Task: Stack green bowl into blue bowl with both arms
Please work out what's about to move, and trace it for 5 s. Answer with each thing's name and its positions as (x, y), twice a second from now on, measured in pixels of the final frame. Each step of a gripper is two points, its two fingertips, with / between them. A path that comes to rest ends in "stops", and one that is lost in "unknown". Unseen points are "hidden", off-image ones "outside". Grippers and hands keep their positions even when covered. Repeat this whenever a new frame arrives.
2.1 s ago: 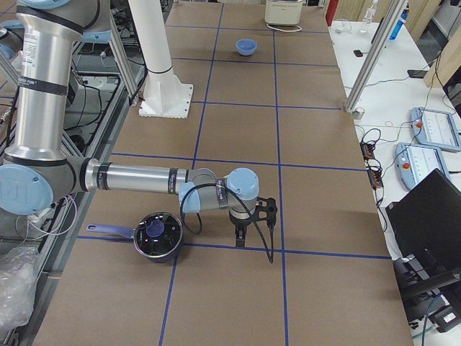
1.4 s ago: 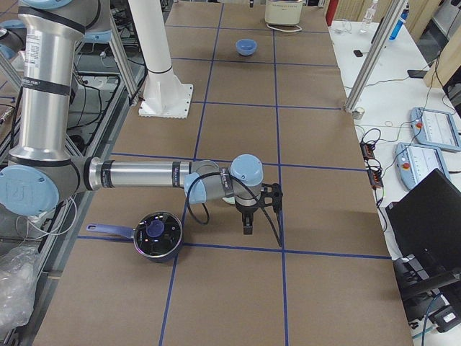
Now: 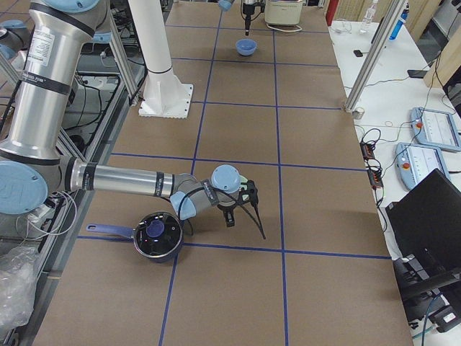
robot's left gripper: (245, 30)/(245, 35) (244, 34)/(244, 38) (245, 36)/(244, 40) (244, 38)/(244, 42) (244, 40)/(243, 43) (244, 42)/(243, 44) stops
robot's right gripper: (225, 200)/(229, 220) (224, 200)/(228, 219) (229, 193)/(233, 210) (230, 193)/(233, 207) (231, 194)/(234, 205) (234, 196)/(237, 205) (235, 197)/(237, 206) (236, 200)/(237, 203) (238, 201)/(238, 202) (242, 198)/(243, 199) (243, 196)/(243, 197)

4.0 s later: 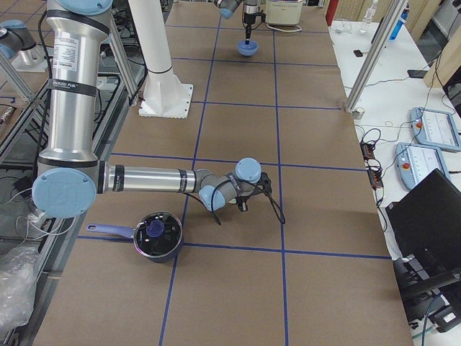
blue bowl: (248, 48) (250, 48) (252, 48) (254, 48) (255, 56) (254, 70) (252, 86) (251, 97) stops
green bowl: (237, 190) hidden hidden hidden hidden hidden hidden hidden hidden hidden (253, 83)
robot's left gripper: (244, 44)/(244, 44) (246, 44)/(246, 45) (245, 44)/(245, 45) (250, 46)/(250, 46) (250, 58)/(250, 58) (246, 76)/(246, 77) (247, 87)/(247, 87) (247, 91)/(247, 91) (247, 90)/(249, 92) (252, 75)/(254, 80) (257, 64)/(258, 69)
robot's right gripper: (238, 200)/(238, 202) (242, 199)/(242, 200) (243, 196)/(243, 197) (246, 188)/(247, 189) (263, 165)/(263, 166) (273, 132)/(273, 133) (270, 106)/(270, 107) (266, 92)/(266, 92) (262, 85)/(262, 85) (256, 85)/(256, 85) (258, 92)/(258, 92)

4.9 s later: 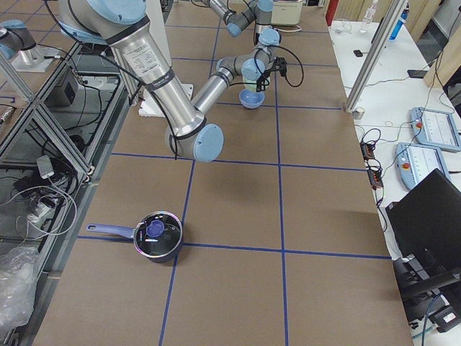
green bowl: (253, 82) (252, 86) (252, 90) (252, 93) (252, 96) (252, 97) (252, 97) hidden (252, 97) stops
robot's left gripper: (257, 64)/(258, 69) (258, 62)/(259, 67) (259, 61)/(260, 66) (259, 61)/(260, 66) (259, 61)/(260, 66) (259, 61)/(260, 66) (262, 55)/(263, 60) (271, 34)/(270, 38) (267, 15)/(265, 21) (259, 7)/(257, 12) outside/(254, 5)
robot's right gripper: (257, 91)/(257, 91) (256, 95)/(256, 96) (252, 98)/(253, 98) (253, 99)/(253, 100) (252, 100)/(253, 103) (253, 90)/(256, 103) (265, 90)/(269, 104) (278, 116)/(282, 131) (280, 154)/(286, 171) (264, 194)/(270, 215) (248, 221)/(248, 246)

